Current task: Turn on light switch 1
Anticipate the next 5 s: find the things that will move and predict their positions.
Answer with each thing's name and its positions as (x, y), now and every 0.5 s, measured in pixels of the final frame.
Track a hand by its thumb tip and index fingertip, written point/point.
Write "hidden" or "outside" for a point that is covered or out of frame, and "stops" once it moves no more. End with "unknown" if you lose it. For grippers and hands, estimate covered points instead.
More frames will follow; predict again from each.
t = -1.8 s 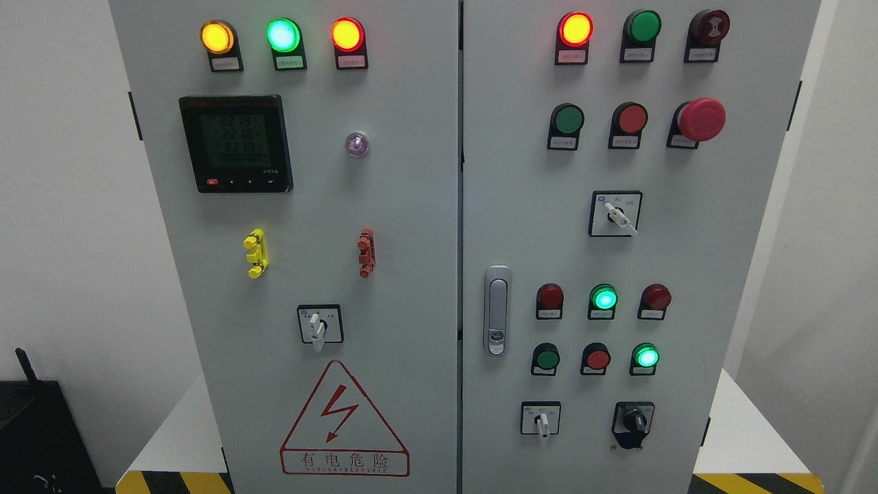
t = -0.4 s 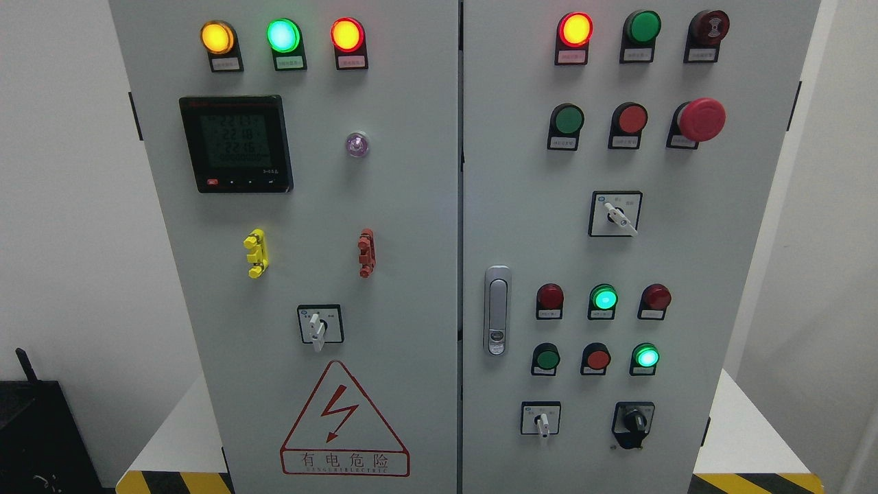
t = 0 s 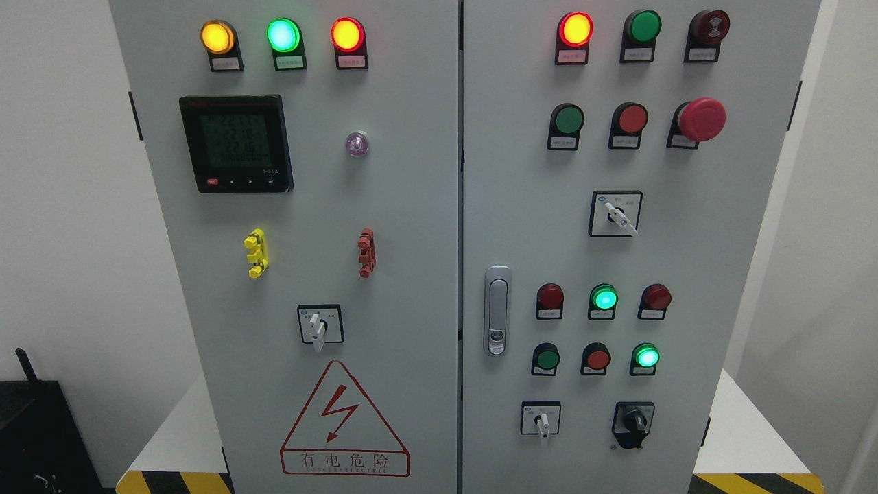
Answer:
grey robot hand: outside outside outside outside outside (283, 470)/(268, 450) (313, 444)/(294, 430) (344, 417)/(319, 411) (335, 399)/(312, 397) (326, 381)/(302, 381) (318, 366)/(293, 364)

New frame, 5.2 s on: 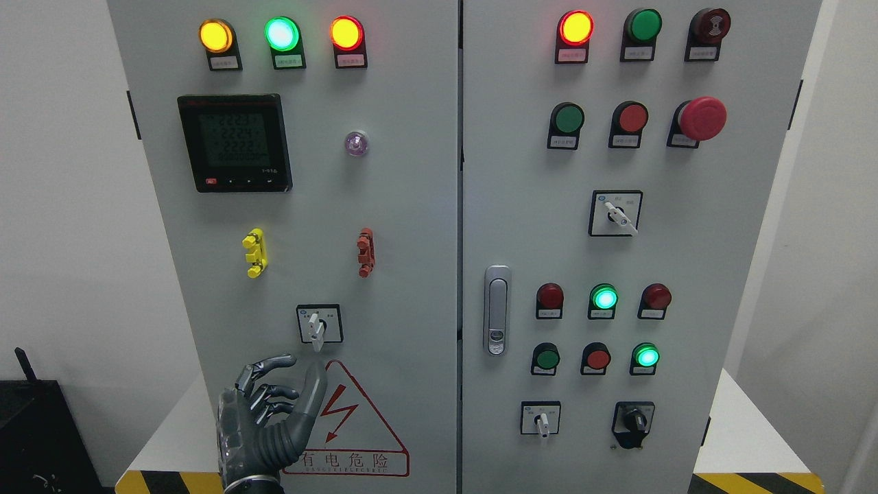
grey robot hand: (318, 362)/(294, 361) (316, 361)/(295, 361) (311, 369)/(294, 370) (311, 368)/(295, 375) (310, 368)/(297, 379) (311, 362)/(299, 376) (315, 351)/(298, 370) (320, 344)/(299, 365) (323, 339)/(301, 360) (324, 334)/(302, 355) (326, 332)/(306, 352)

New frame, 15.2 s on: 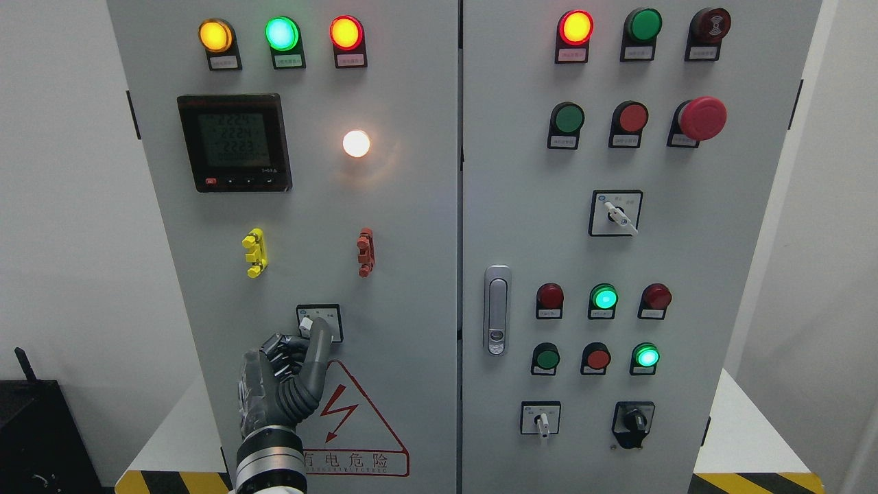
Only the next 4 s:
grey robot hand: (320, 320)/(309, 343) (314, 333)/(302, 355) (309, 346)/(295, 368) (287, 402)/(273, 406) outside outside outside outside outside

